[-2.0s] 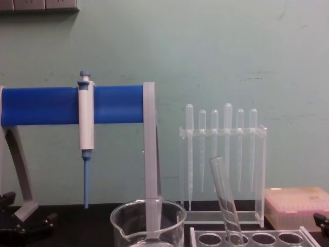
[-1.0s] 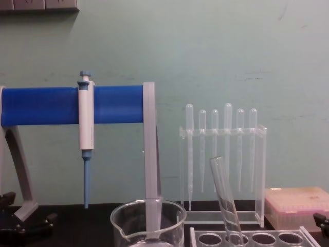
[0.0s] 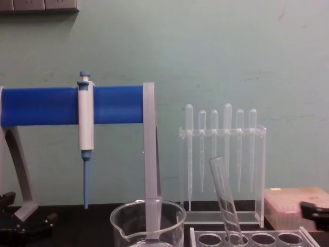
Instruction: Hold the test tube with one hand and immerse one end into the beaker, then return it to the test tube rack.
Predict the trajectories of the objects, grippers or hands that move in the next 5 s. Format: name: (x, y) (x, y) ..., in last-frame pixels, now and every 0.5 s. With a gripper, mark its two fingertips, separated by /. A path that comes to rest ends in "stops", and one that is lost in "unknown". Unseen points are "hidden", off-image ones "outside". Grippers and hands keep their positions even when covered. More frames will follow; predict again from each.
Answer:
glass test tube: (229, 214) (229, 214) (229, 214) (231, 212) (235, 208) (242, 176) (246, 158) stops
robot's right gripper: (307, 211)/outside (224, 205)/(256, 178) (200, 209)/(232, 186) (203, 204)/(222, 191) (212, 191)/(220, 186) (222, 136)/(230, 133) (223, 126)/(232, 122) stops

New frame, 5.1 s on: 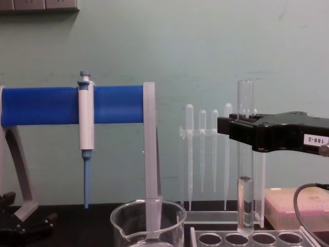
glass test tube: (246, 158) (246, 158) (246, 158) (246, 158) (246, 158) (240, 153) (213, 129) (173, 125) (148, 159) (148, 190) (151, 203)
robot's right gripper: (223, 126)/(232, 123) (223, 126)/(232, 123) (223, 126)/(232, 123) (223, 126)/(232, 123) (223, 126)/(232, 123) (223, 126)/(232, 123) (203, 106)/(212, 103) (145, 85)/(155, 82) (124, 137)/(134, 133) (129, 174)/(139, 169) (130, 184)/(140, 179)

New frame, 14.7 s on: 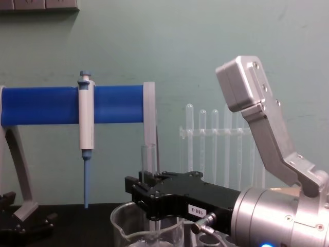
glass test tube: (151, 203) (151, 203) (151, 203) (151, 203) (151, 203) (151, 201) (152, 166) (177, 118) (218, 127) (229, 159) (233, 172)
robot's right gripper: (130, 184)/(141, 179) (130, 184)/(141, 179) (130, 184)/(141, 179) (130, 184)/(141, 179) (130, 184)/(141, 179) (130, 184)/(141, 179) (129, 143)/(139, 140) (158, 66)/(168, 64) (201, 99)/(211, 96) (206, 127)/(216, 124) (213, 139)/(223, 136)

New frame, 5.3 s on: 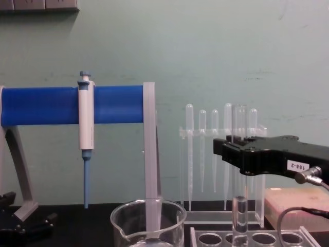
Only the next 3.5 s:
glass test tube: (240, 179) (240, 191) (234, 208) (227, 214) stops
robot's right gripper: (219, 147)/(229, 144) (218, 165)/(228, 162) (211, 193)/(220, 188) (208, 207)/(230, 194) (273, 225)/(313, 204) outside outside outside

